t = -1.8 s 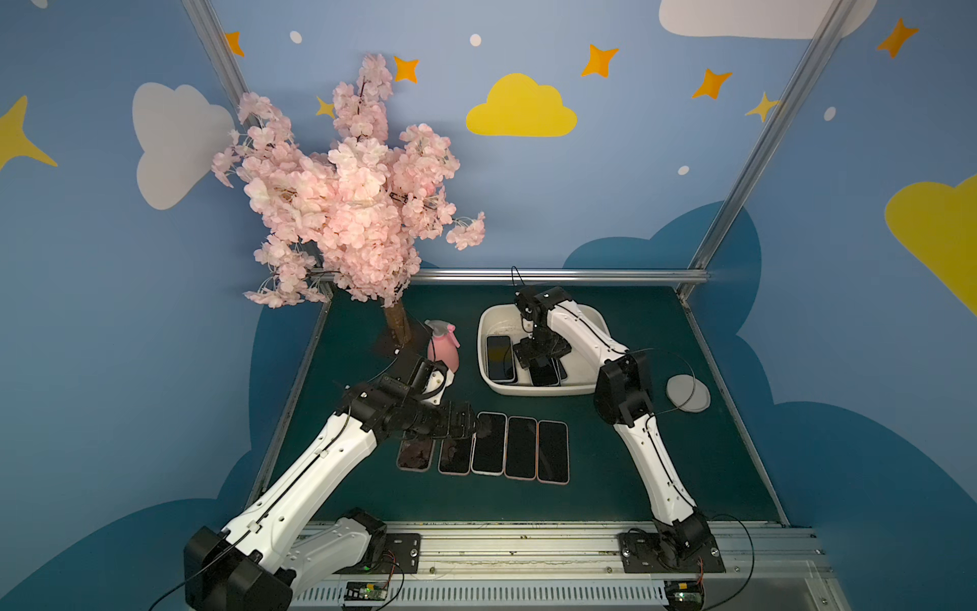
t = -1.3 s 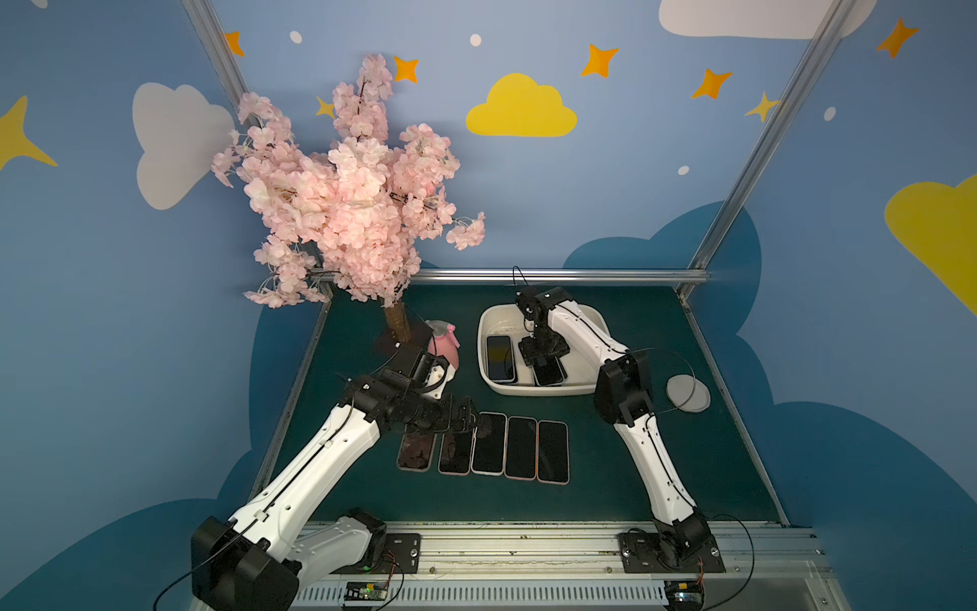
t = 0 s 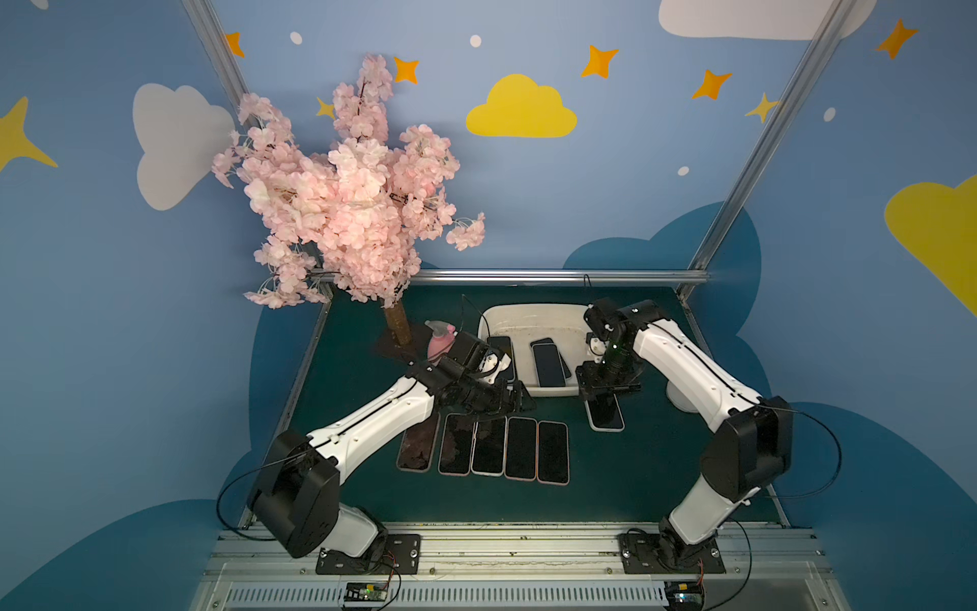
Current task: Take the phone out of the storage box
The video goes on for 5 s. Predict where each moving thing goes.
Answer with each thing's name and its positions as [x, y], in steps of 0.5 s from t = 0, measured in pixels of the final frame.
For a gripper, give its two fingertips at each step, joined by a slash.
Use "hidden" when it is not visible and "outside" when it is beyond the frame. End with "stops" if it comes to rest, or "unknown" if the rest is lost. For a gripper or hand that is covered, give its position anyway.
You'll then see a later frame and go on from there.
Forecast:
black phone with white rim: [601, 400] [612, 460] [595, 452] stops
black phone with pale rim: [548, 362] [548, 362] [548, 362] [548, 362] [548, 362] [548, 362] [548, 362] [552, 357] [560, 346] [568, 335] [582, 350]
left gripper: [534, 400]/[533, 406] [542, 396]/[540, 402] [533, 401]/[531, 407] [526, 404]/[525, 410] [524, 401]/[522, 407] [510, 394]/[509, 400] [487, 395]/[487, 401] [480, 398]/[480, 404] [481, 396]/[481, 402] [482, 394]/[482, 401] [511, 396]/[510, 402]
right gripper: [583, 396]/[620, 393] [592, 451]/[633, 449] [576, 446]/[617, 445] [569, 445]/[611, 445] [565, 436]/[617, 438] [554, 375]/[594, 383] [534, 351]/[576, 353] [533, 357]/[574, 354] [542, 346]/[580, 344] [552, 335]/[587, 334] [565, 348]/[602, 348]

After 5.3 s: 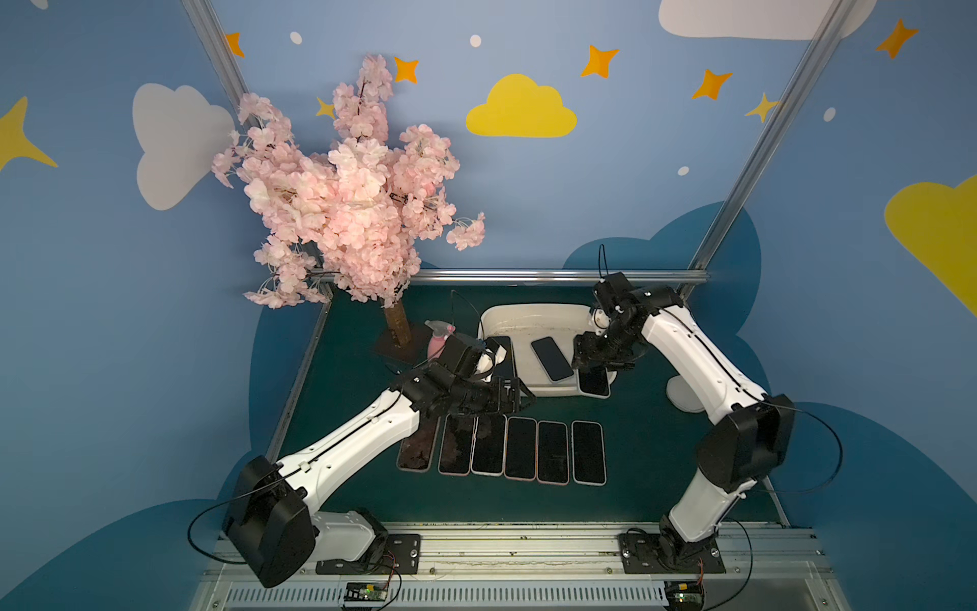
black phone with pale rim: [592, 368] [611, 403] [630, 438] [629, 442] [627, 448] [625, 453] [623, 456] stops
left gripper: [536, 397]/[534, 403] [543, 399]/[541, 406] [550, 402]/[548, 408] [535, 402]/[534, 408] [513, 403]/[512, 409] [491, 404]/[491, 411] [482, 405]/[482, 411] [480, 405]/[480, 411] [478, 405]/[478, 411] [479, 402]/[479, 408] [481, 398]/[481, 404]
right gripper: [574, 365]/[614, 365] [594, 397]/[633, 399] [614, 429]/[652, 434] [612, 433]/[651, 438] [609, 440]/[649, 443] [606, 447]/[646, 449] [603, 449]/[645, 451] [601, 449]/[643, 452] stops

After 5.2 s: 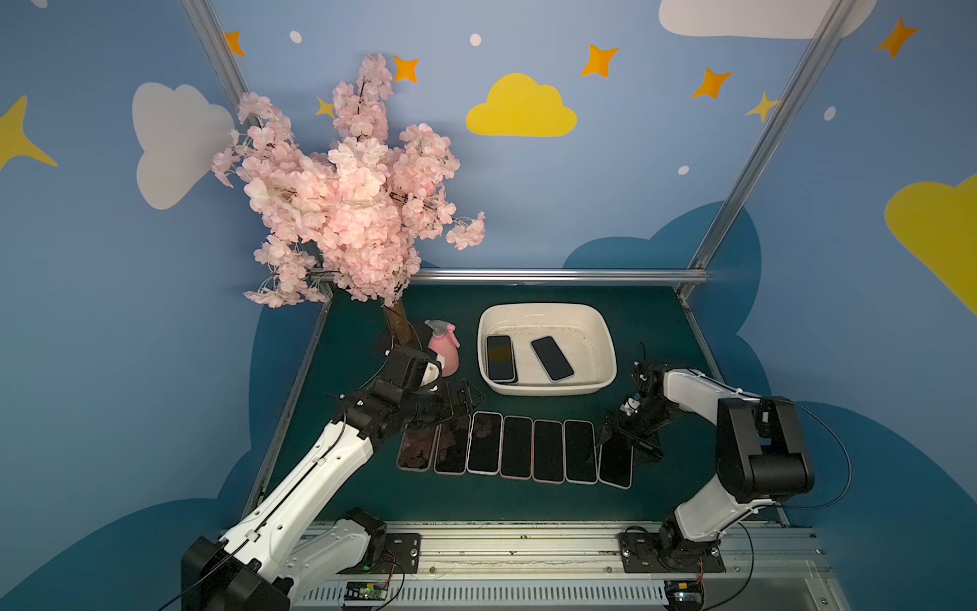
dark blue phone: [553, 359] [553, 359] [553, 359] [553, 359] [553, 359] [553, 359] [553, 359] [553, 359] [553, 359] [557, 351] [562, 335]
right gripper: [600, 440]/[638, 457] [597, 428]/[638, 449] [604, 401]/[641, 420] [597, 347]/[620, 363] [574, 323]/[600, 334] [548, 330]/[584, 334] [535, 362]/[577, 353] [537, 361]/[575, 352] [537, 364]/[572, 353] [542, 356]/[574, 347] [549, 340]/[581, 333]

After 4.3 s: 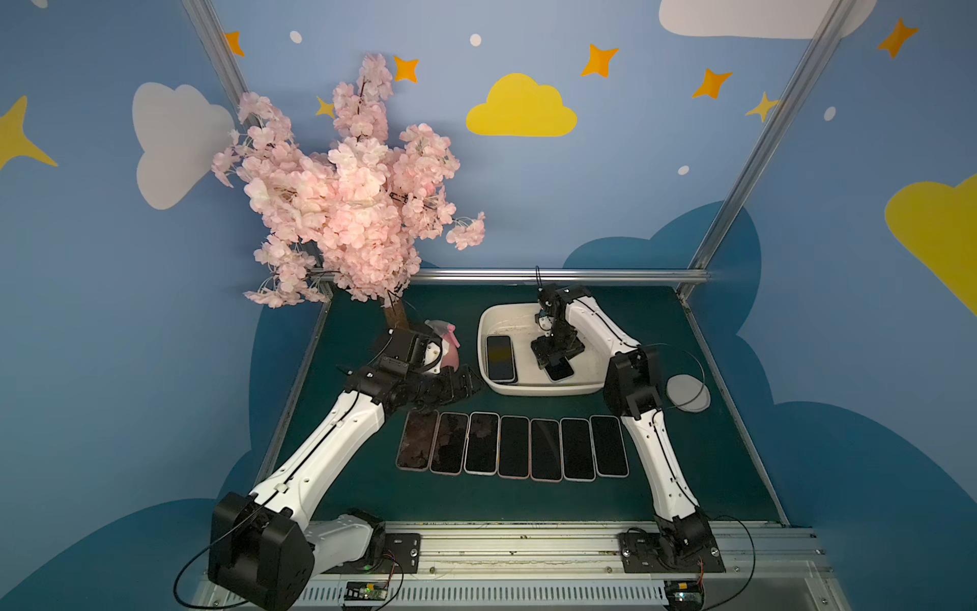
dark blue phone: [554, 359] [560, 343] [565, 326] [604, 341] [650, 394] [647, 412] [643, 424] [641, 435] [641, 442] stops
right gripper: [539, 364]/[571, 353] [546, 347]/[578, 340] [552, 331]/[584, 326] [590, 342]/[624, 341] [633, 391]/[672, 393] [627, 408]/[669, 409] [623, 419]/[665, 421] [621, 431]/[662, 432] [618, 435]/[665, 436] [622, 416]/[672, 422] [632, 384]/[680, 394]

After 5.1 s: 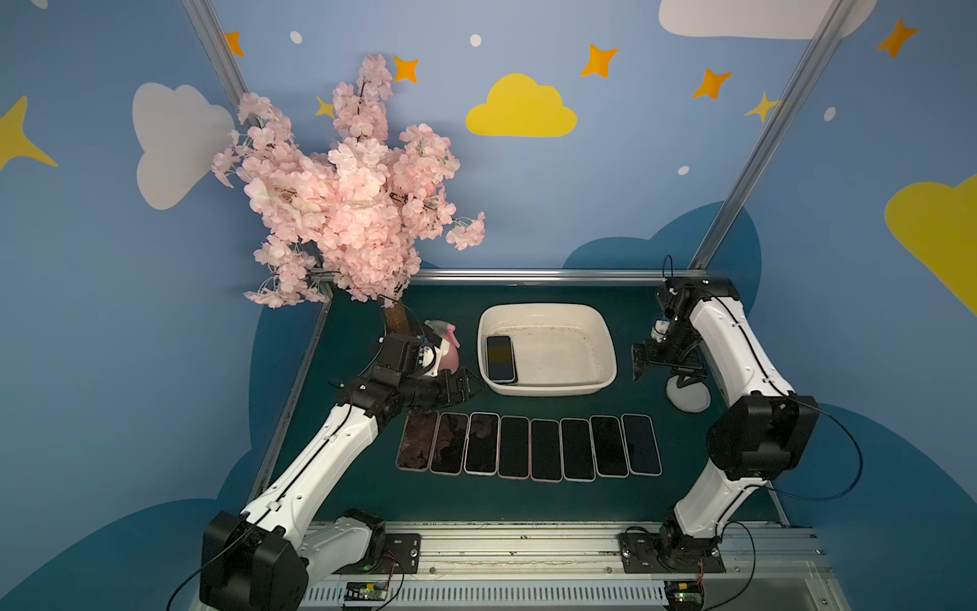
black phone with silver edge: [501, 357] [501, 357] [501, 357] [501, 357] [501, 357] [501, 357] [501, 357] [509, 356] [538, 354] stops
plain black phone: [502, 360] [502, 360] [502, 360] [502, 360] [502, 360] [502, 360] [502, 360] [511, 360] [538, 358] stops
right gripper: [635, 374]/[682, 383] [540, 353]/[574, 362] [490, 359]/[518, 370] [489, 356]/[517, 367] [497, 349]/[524, 363] [503, 349]/[529, 360] [503, 354]/[533, 355] [516, 355]/[548, 350] [543, 352]/[578, 347] [519, 353]/[562, 350] [521, 357]/[562, 353]

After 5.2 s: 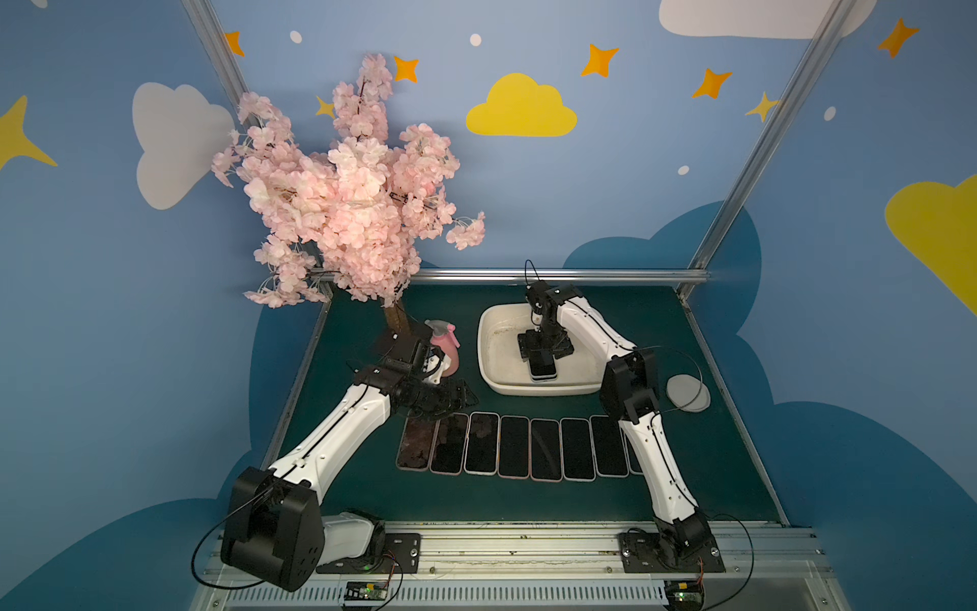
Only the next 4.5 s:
black phone with silver edge: [540, 354] [541, 354] [542, 354] [557, 337] [611, 331] [639, 348] [637, 368] [633, 375] stops
left gripper: [476, 397]/[475, 403] [476, 397]/[474, 403] [475, 397]/[473, 403] [476, 396]/[474, 402] [482, 390]/[481, 396] [496, 386]/[495, 392] stops
right gripper: [522, 359]/[563, 354] [524, 358]/[561, 354] [527, 357]/[559, 353] [543, 342]/[575, 339] [597, 329]/[630, 335] [625, 345]/[659, 352] [621, 366]/[656, 370] [617, 374]/[653, 376] stops

